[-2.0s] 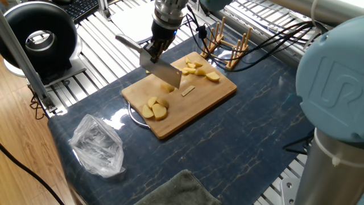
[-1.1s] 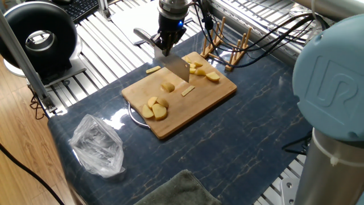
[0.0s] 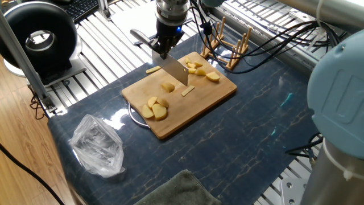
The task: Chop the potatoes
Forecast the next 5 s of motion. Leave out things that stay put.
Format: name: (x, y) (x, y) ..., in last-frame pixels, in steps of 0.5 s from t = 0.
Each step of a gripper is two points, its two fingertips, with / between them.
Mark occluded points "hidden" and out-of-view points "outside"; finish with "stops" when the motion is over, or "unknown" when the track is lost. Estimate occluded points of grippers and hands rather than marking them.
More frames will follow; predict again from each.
steel cleaver: (164, 60) (167, 67) (168, 69) (169, 70) stops
gripper: (163, 58)/(164, 58) (165, 63)/(165, 63) (167, 66)/(167, 66) (168, 68)/(168, 68) (168, 69)/(168, 68) (168, 69)/(168, 69) (168, 70)/(168, 70) (168, 71)/(168, 70) (167, 71)/(167, 71) (169, 69)/(169, 69) (169, 69)/(169, 68)

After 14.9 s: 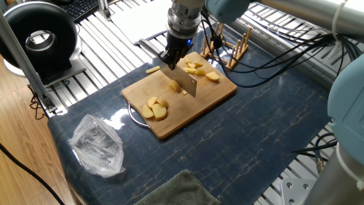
steel cleaver: (172, 70) (172, 71) (171, 70) (167, 69) (163, 68) (160, 67) (162, 69) (164, 69) (164, 67) stops
potato chunk: (175, 85) (175, 86) (173, 85) (169, 83) (165, 81) (162, 79) stops
gripper: (172, 68)/(172, 68) (171, 69)/(172, 69) (171, 68)/(171, 68) (164, 64)/(164, 64) (160, 62)/(160, 62) (159, 65)/(159, 65) (162, 68)/(162, 68) (163, 67)/(163, 67) (162, 64)/(162, 64) stops

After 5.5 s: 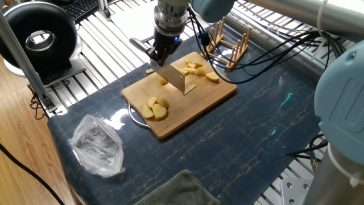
steel cleaver: (163, 68) (163, 68) (163, 68) (162, 69) (162, 70) (163, 70) (165, 71) (166, 71) (164, 69) (167, 68) (169, 65)
gripper: (161, 65)/(161, 64) (161, 65)/(161, 65) (161, 66)/(161, 65) (160, 66)/(161, 66) (160, 67)/(161, 67) (163, 68)/(163, 68) (165, 70)/(165, 70) (164, 68)/(164, 68) (162, 66)/(162, 66) (165, 64)/(165, 64) (168, 62)/(168, 61)

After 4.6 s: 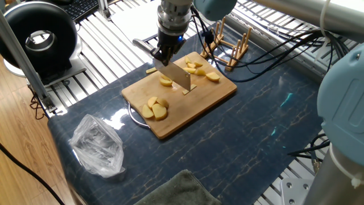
steel cleaver: (167, 67) (170, 64) (171, 61) (167, 64) (162, 67) (160, 69) (156, 71) (153, 73) (160, 76) (173, 80) (183, 83)
gripper: (165, 64)/(165, 64) (168, 61)/(168, 61) (169, 58)/(169, 58) (165, 61)/(165, 61) (160, 64)/(160, 64) (157, 66)/(157, 66) (153, 67)/(153, 67) (149, 69)/(149, 68) (151, 73)/(151, 73) (168, 78)/(168, 78) (178, 81)/(178, 81)

